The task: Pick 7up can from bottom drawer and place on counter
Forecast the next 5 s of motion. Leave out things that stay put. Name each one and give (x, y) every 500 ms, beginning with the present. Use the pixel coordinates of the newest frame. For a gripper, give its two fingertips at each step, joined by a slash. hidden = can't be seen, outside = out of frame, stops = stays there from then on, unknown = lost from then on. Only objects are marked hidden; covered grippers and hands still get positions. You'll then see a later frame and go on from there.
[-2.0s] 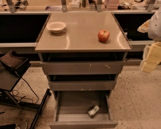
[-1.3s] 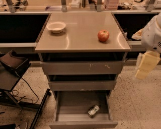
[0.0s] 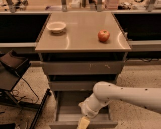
robot gripper: (80, 128)/(79, 105) (75, 128)/(79, 105) (76, 124)/(85, 102) (80, 116)/(93, 97) (85, 109)/(101, 92) (83, 107)/(100, 91) (82, 104)/(99, 91) (80, 103)/(97, 92) (80, 104)/(97, 94) (81, 105)/(98, 96) (86, 106)/(103, 101)

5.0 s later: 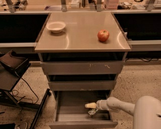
silver-green 7up can: (94, 111) (94, 111) (93, 112) (93, 114) stops
robot gripper: (86, 106)/(103, 101) (84, 106)/(101, 102) (83, 107)/(100, 102) (84, 107)/(101, 103) (85, 106)/(101, 102) (85, 104)/(101, 101) (85, 101)/(102, 98) (85, 103)/(101, 100) (86, 106)/(102, 103) (86, 107)/(101, 104) (85, 111)/(100, 107)

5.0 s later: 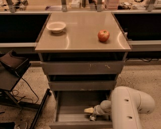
silver-green 7up can: (94, 114) (93, 114) (92, 114) (96, 111) (99, 106) (104, 101) (110, 98) (112, 92) (118, 75) (122, 57) (124, 41)
robot gripper: (85, 111)/(100, 107) (87, 111)/(98, 109) (89, 112)/(96, 110) (92, 108)/(99, 108) (96, 103)/(103, 103) (100, 99)/(107, 100) (107, 95)/(113, 97) (109, 89)/(115, 92) (114, 71)/(121, 74) (118, 54)/(126, 57) (119, 36)/(127, 41)

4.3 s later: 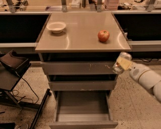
silver-green 7up can: (122, 63) (123, 46) (125, 29) (123, 19) (116, 20) (108, 22) (104, 17) (100, 10) (99, 13) (100, 19) (98, 22)
robot gripper: (118, 60)/(125, 63) (119, 42)/(126, 46) (119, 24)/(128, 30) (118, 13)/(126, 19) (110, 16)/(119, 20) (103, 18)/(111, 21) (99, 14)/(108, 17) (94, 6)/(103, 9) (94, 9)/(103, 12) (95, 16)/(104, 18) (94, 20)/(103, 22)

